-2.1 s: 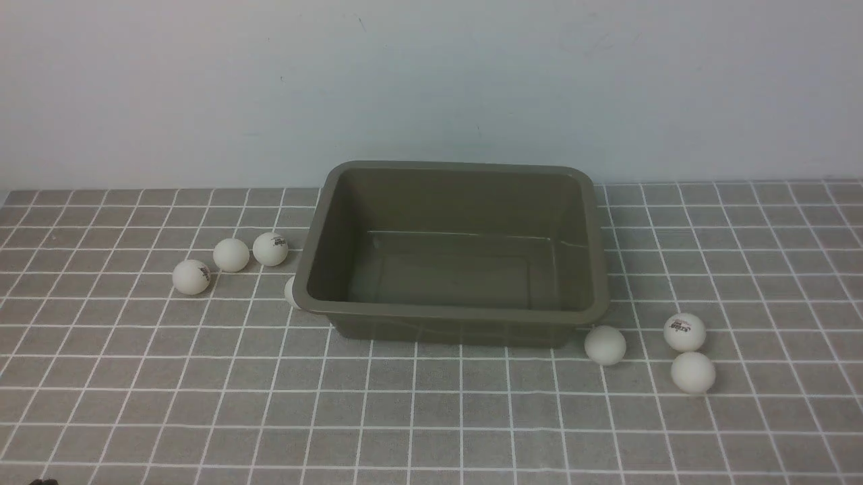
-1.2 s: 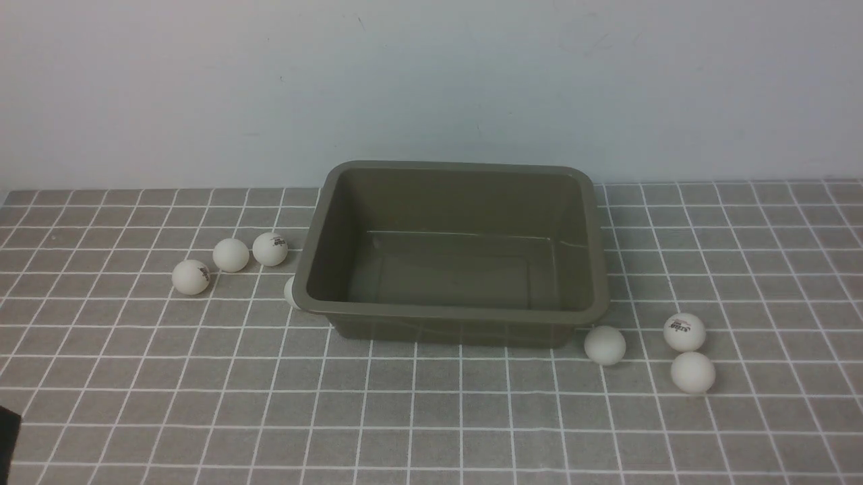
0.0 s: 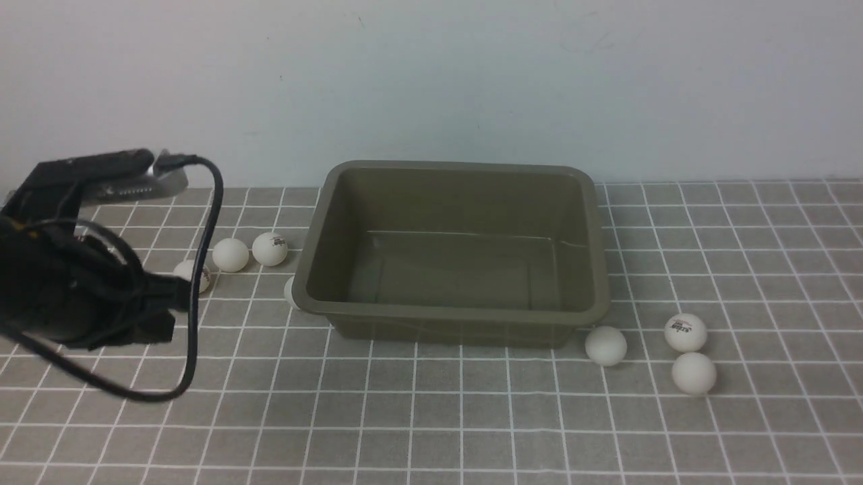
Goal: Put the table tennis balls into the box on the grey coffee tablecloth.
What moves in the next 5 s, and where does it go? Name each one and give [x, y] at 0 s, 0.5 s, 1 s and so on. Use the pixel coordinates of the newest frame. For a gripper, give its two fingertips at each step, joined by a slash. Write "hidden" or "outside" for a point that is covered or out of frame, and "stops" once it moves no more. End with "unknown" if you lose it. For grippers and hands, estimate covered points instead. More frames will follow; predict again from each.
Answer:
white table tennis ball: [191, 278] [191, 278] [191, 278] [219, 239] [247, 200] [309, 235] [379, 289] [411, 309] [416, 309] [408, 309] [399, 309]
white table tennis ball: [231, 255] [231, 255] [231, 255] [229, 247] [228, 239] [228, 237] [228, 237] [228, 237] [228, 237] [228, 237] [248, 186]
white table tennis ball: [693, 373] [693, 373] [693, 373] [693, 373] [693, 373] [696, 372] [699, 370] [657, 345] [570, 299] [539, 268] [541, 250]
robot's left gripper: [164, 330]/[164, 330] [149, 250]/[153, 249] [159, 275]/[209, 271] [176, 274]/[206, 272] [199, 187]/[231, 183] [361, 225]/[397, 231] [302, 174]/[323, 174] [174, 164]/[174, 164] [177, 206]/[203, 203] [211, 227]/[251, 223] [218, 236]/[246, 236]
robot's right gripper: outside outside outside outside outside [751, 340]/[799, 343] [692, 371]/[749, 375] [689, 373]/[725, 376] [561, 220]/[594, 219] [570, 189]/[622, 180] [771, 84]/[816, 73]

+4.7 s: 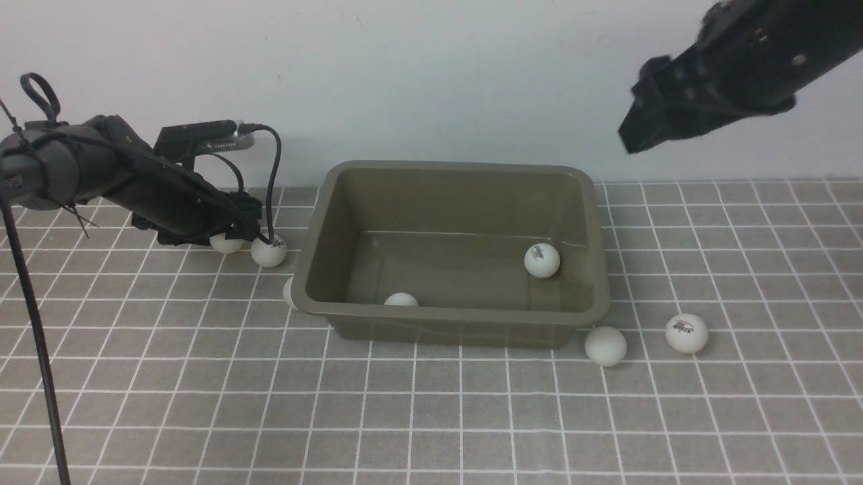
white table tennis ball: [228, 237] [261, 152] [361, 216] [457, 296] [498, 309] [525, 313] [519, 318] [494, 313] [470, 310] [472, 311] [500, 309]
white table tennis ball: [270, 249] [270, 249] [270, 249] [270, 249] [269, 250] [267, 250] [322, 170] [394, 208] [444, 274] [464, 283] [462, 279]
white table tennis ball: [686, 333] [686, 333] [686, 333] [684, 277] [602, 236] [469, 229] [396, 229] [367, 227] [363, 225] [363, 225] [372, 228]
white table tennis ball: [541, 260] [542, 243] [542, 236] [542, 236] [542, 233] [541, 229] [543, 238] [538, 242] [536, 247] [533, 261] [526, 238]
robot's left gripper: [217, 234]/[257, 231] [212, 163]/[241, 163] [380, 187]/[410, 193] [274, 168]/[291, 169] [208, 222]/[222, 222] [262, 256]/[299, 258] [266, 123]/[298, 125] [369, 179]/[417, 188] [225, 59]/[225, 59] [243, 253]/[243, 253] [260, 280]/[299, 284]
robot's right gripper: [630, 139]/[683, 127] [855, 182]/outside [702, 305]/[746, 306] [675, 325]/[710, 324] [530, 181]/[564, 178] [658, 162]/[712, 144] [719, 281]/[735, 280] [585, 354]/[636, 343] [612, 344]/[646, 335] [548, 191]/[582, 184] [530, 194]/[579, 184]

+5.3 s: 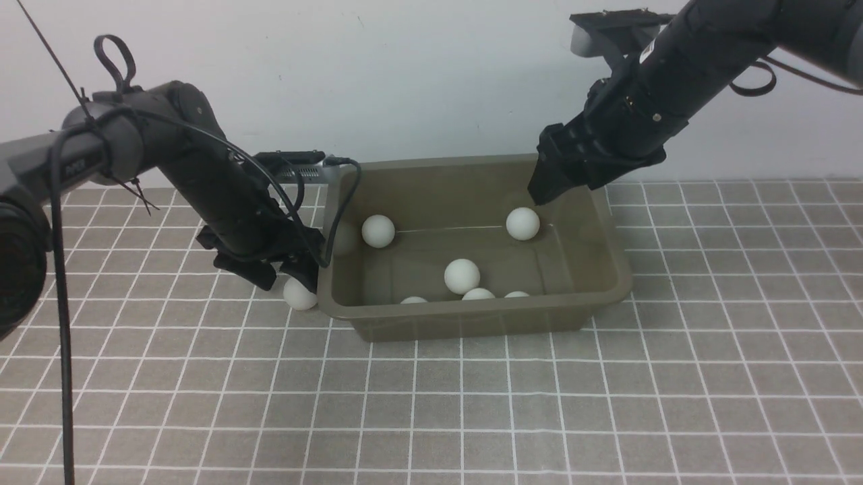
white table tennis ball: [414, 313] [430, 307] [433, 306] [410, 307] [385, 307] [383, 307] [395, 306] stops
white table tennis ball: [516, 307] [516, 303] [515, 302] [501, 307] [494, 310] stops
white table tennis ball: [461, 276] [454, 282] [453, 282] [441, 282] [433, 283] stops
white table tennis ball: [302, 291] [267, 230] [395, 220] [360, 264] [350, 271] [351, 278] [351, 282] [352, 279] stops
white table tennis ball: [477, 304] [479, 303] [477, 303] [464, 303] stops
white table tennis ball: [378, 230] [378, 230] [376, 230] [362, 230] [351, 229] stops
white table tennis ball: [522, 224] [504, 229] [483, 232] [471, 233] stops
white table tennis ball: hidden hidden hidden [585, 224] [585, 224] [576, 203] [561, 169] [510, 204] [449, 256] [427, 252] [412, 250]
olive plastic box: [472, 248] [472, 248] [472, 248] [446, 248] [436, 248] stops
robot's left gripper: [277, 286]/[319, 290] [264, 240]/[293, 242] [393, 215]/[421, 220] [319, 208]/[356, 221] [285, 80]/[285, 80] [162, 68]/[162, 68] outside outside [15, 205]/[15, 205] [93, 202]/[93, 202] outside
robot's right gripper: [540, 192]/[585, 181] [592, 184]/[634, 176] [691, 166]/[716, 165] [679, 161]/[703, 161] [601, 194]/[643, 194] [568, 223]/[601, 225] [567, 147]/[597, 152] [519, 170]/[566, 169] outside outside outside

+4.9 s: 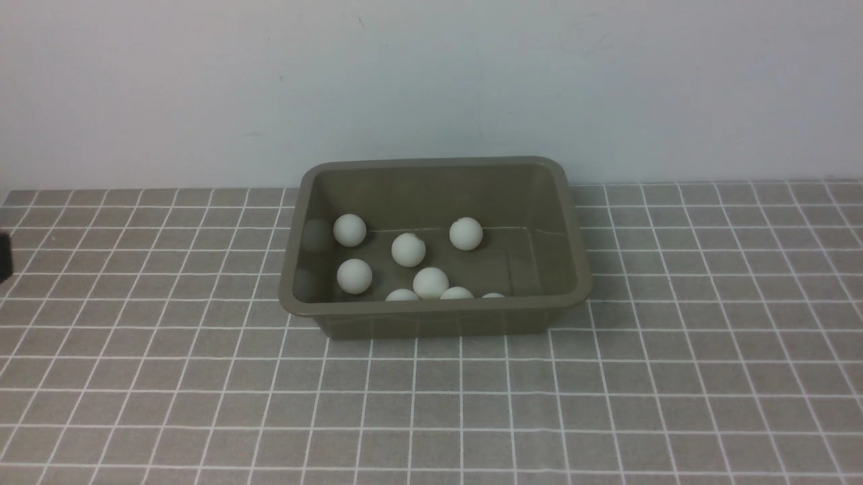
white table tennis ball: [409, 249] [426, 255] [445, 255] [455, 257] stops

